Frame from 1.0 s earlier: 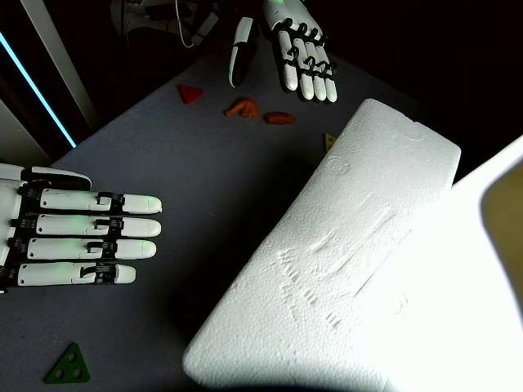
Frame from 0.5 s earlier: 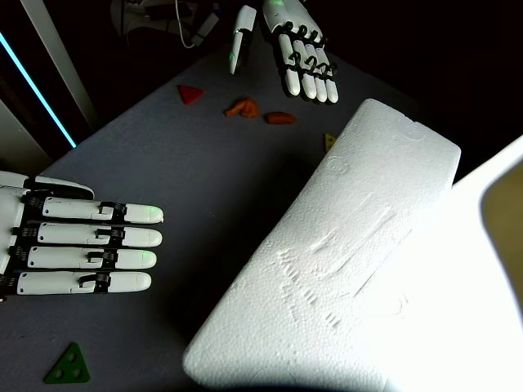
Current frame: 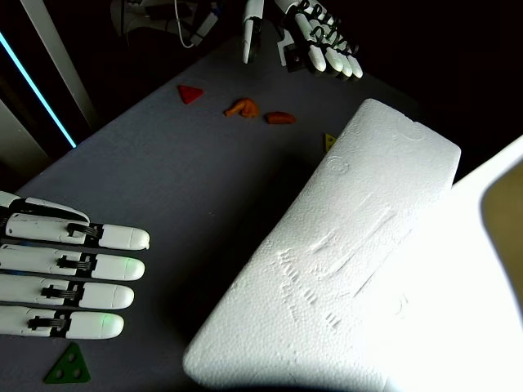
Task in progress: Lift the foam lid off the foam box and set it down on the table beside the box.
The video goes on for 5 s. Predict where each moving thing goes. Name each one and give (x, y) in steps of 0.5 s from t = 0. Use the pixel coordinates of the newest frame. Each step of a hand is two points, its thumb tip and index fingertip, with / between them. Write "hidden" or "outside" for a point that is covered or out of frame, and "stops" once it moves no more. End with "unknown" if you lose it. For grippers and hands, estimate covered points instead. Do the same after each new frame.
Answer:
white foam lid: (342, 263) (342, 263) (342, 263) (342, 263) (344, 264) (347, 265) (348, 265) (346, 261) (340, 250) (326, 228) (290, 200)
left robot hand: (88, 220)/(148, 240) (96, 246)/(145, 311) (130, 296)/(159, 362) (157, 328)/(174, 390) (181, 333)/(196, 390) (203, 334)/(219, 390) (212, 325)/(232, 390) (215, 317)/(234, 390) (202, 305)/(226, 390) (171, 282)/(216, 390) (119, 253)/(184, 370)
right robot hand: (246, 62)/(321, 69) (290, 73)/(382, 55) (313, 90)/(415, 75) (328, 105)/(434, 95) (336, 121)/(435, 115) (341, 136)/(433, 130) (337, 142)/(428, 132) (336, 140)/(424, 127) (334, 129)/(421, 112) (329, 109)/(414, 85) (311, 85)/(399, 56)

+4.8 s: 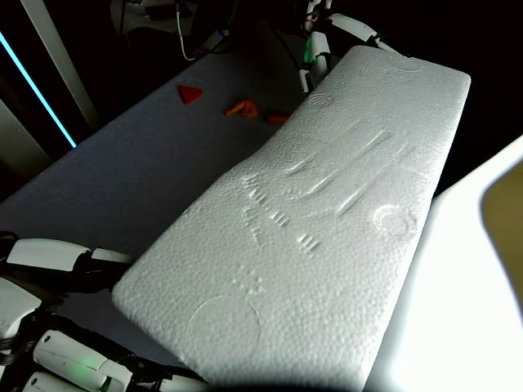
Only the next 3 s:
white foam lid: (310, 210) (261, 186) (231, 190) (206, 195) (200, 209) (208, 223) (210, 227)
left robot hand: (142, 265)/(206, 387) (83, 237)/(150, 345) (62, 227)/(118, 320) (46, 220)/(91, 299) (50, 227)/(90, 298) (63, 243)/(102, 315) (65, 224)/(111, 289)
right robot hand: (322, 94)/(409, 65) (295, 71)/(384, 44) (266, 66)/(354, 53) (239, 63)/(324, 64) (225, 74)/(307, 90) (229, 89)/(310, 111) (237, 77)/(318, 92)

